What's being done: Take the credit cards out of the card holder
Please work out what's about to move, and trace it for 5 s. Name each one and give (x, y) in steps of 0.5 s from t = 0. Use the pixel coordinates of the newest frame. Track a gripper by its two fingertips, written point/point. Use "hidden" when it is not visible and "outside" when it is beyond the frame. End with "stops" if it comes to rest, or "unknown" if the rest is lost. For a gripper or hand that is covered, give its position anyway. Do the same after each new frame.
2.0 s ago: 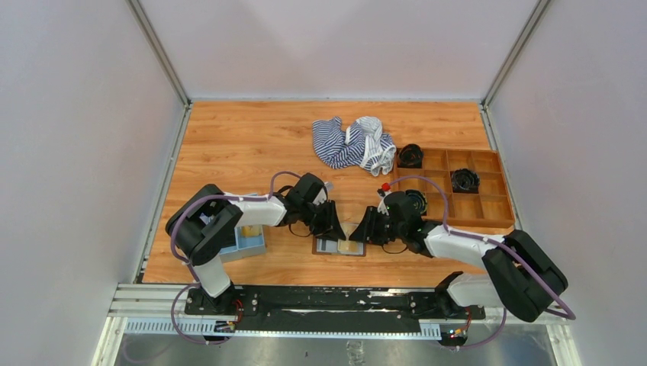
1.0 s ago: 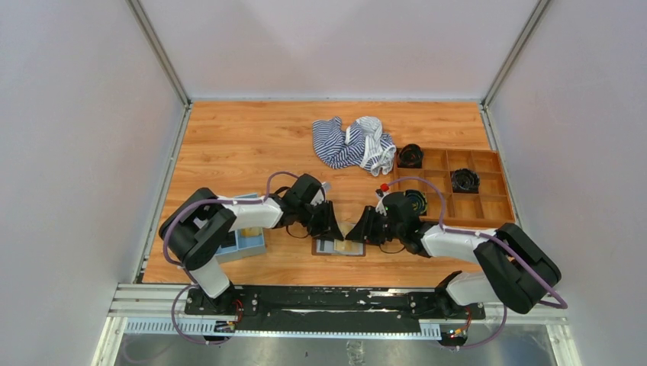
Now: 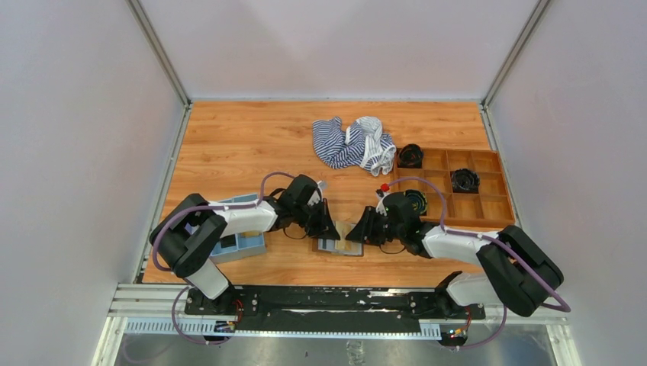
gold credit card: (344, 236) (343, 236) (342, 237) (334, 232) (322, 222) (306, 216) (269, 215) (250, 216) (250, 220) stops
robot's left gripper: (340, 238)/(340, 238) (337, 240)/(339, 239) (335, 239)/(339, 237) (334, 238)/(334, 238) (319, 230)/(319, 230) (304, 216)/(304, 216) (258, 200)/(258, 200) (246, 214)/(246, 214) (251, 214)/(253, 213) (241, 205)/(251, 201) (274, 207)/(290, 206)

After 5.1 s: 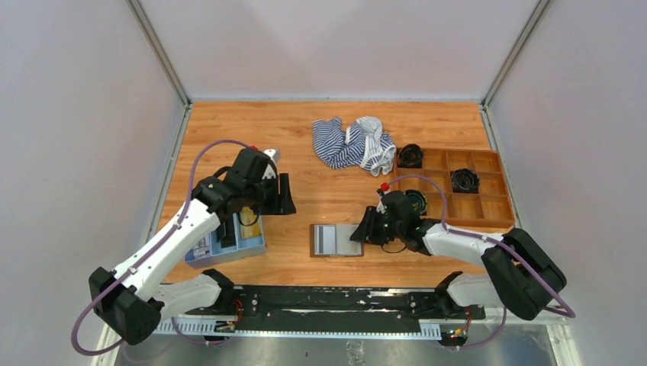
brown card holder: (337, 240) (333, 240) (329, 240) (327, 240) (327, 240) (327, 240) (326, 239) (324, 239) stops
robot's left gripper: (278, 209)/(294, 209) (285, 216)/(304, 217) (290, 215)/(307, 216) (292, 217)/(309, 218) (292, 219)/(310, 220) (296, 229)/(313, 228) (302, 235)/(318, 233) (309, 234)/(325, 232) (311, 234)/(326, 232) (306, 225)/(322, 225) (297, 230)/(315, 229)
robot's right gripper: (351, 238)/(357, 239) (341, 236)/(346, 238) (330, 236)/(336, 236) (334, 239)/(340, 240) (337, 239)/(344, 240) (341, 239)/(348, 240) (342, 241)/(349, 242) (338, 242)/(345, 243) stops

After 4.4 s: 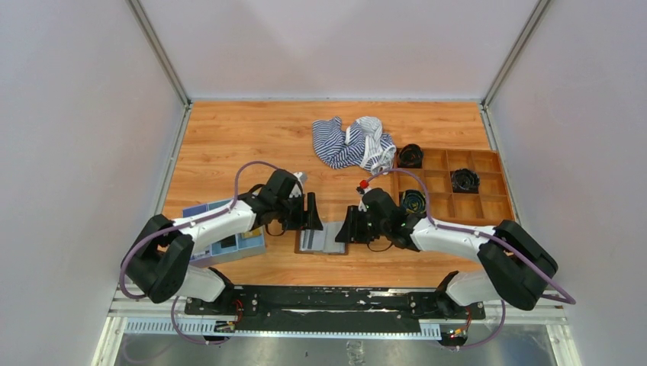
robot's left gripper: (306, 228)/(322, 227) (298, 229)/(316, 229) (298, 232)/(316, 232) (301, 233)/(317, 232) (300, 228)/(317, 228) (291, 204)/(309, 202) (293, 219)/(308, 216) (296, 233)/(310, 229) (298, 233)/(312, 230) (300, 234)/(314, 231) (305, 232)/(318, 228)
robot's right gripper: (336, 239)/(342, 239) (337, 239)/(344, 240) (334, 242)/(340, 243) (328, 238)/(334, 238) (317, 235)/(322, 234) (303, 239)/(315, 238) (318, 240)/(324, 240) (330, 238)/(337, 238) (340, 238)/(347, 239) stops

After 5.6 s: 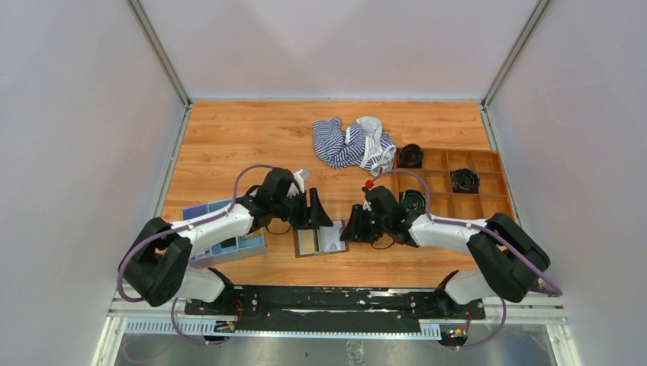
brown card holder: (321, 239) (321, 239) (321, 239) (322, 239) (323, 239) (324, 239) (326, 240) (330, 240) (330, 240) (330, 241) (335, 242)
gold card with black stripe: (310, 240) (310, 240) (310, 240) (311, 239) (313, 239) (315, 239) (320, 239) (324, 240) (324, 240) (329, 241) (336, 242)
robot's left gripper: (320, 227)/(332, 224) (330, 219)/(343, 216) (308, 229)/(321, 226) (302, 238)/(315, 233) (304, 236)/(316, 231) (303, 236)/(316, 231) (300, 236)/(313, 231) (301, 237)/(313, 232) (311, 229)/(322, 225) stops
robot's right gripper: (341, 238)/(348, 239) (355, 228)/(363, 229) (331, 233)/(338, 233) (318, 238)/(325, 238) (316, 237)/(321, 238) (320, 238)/(320, 238) (325, 238)/(325, 238) (331, 239)/(331, 239) (330, 239)/(330, 239) (332, 239)/(332, 239) (344, 242)/(344, 242)

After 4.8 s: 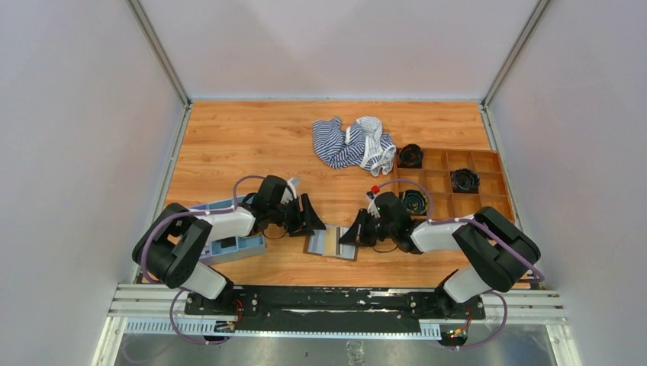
robot's left gripper: (314, 232)/(325, 227) (313, 233)/(324, 227) (314, 233)/(325, 228) (322, 230)/(330, 227) (329, 233)/(340, 230) (330, 233)/(341, 230) (326, 235)/(337, 231) (327, 236)/(334, 234) (330, 236)/(330, 236) stops

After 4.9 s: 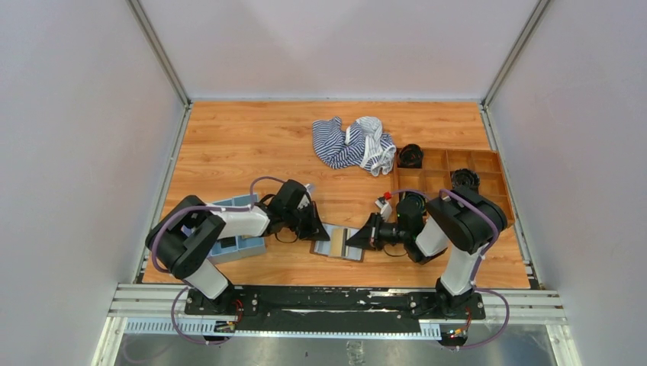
brown card holder: (338, 243) (343, 236) (347, 234) stops
gold card with black stripe: (339, 242) (345, 235) (349, 235) (355, 238) (361, 237) (366, 233) (358, 231) (350, 229) (342, 227) (312, 192) (273, 203)
robot's left gripper: (329, 238)/(329, 238) (338, 232)/(340, 231) (340, 241)/(341, 241) (342, 241)/(343, 241) (342, 241)/(343, 241) (334, 225)/(344, 223) (334, 228)/(347, 226) (338, 226)/(347, 225) (342, 225)/(342, 225) (317, 195)/(317, 195) (244, 205)/(244, 205)
robot's right gripper: (346, 242)/(346, 242) (352, 236)/(352, 236) (356, 237)/(356, 237) (364, 240)/(364, 240) (373, 247)/(373, 247) (373, 237)/(373, 237) (362, 227)/(362, 227) (354, 228)/(354, 228) (350, 231)/(350, 231) (351, 221)/(364, 220) (357, 223)/(374, 221)

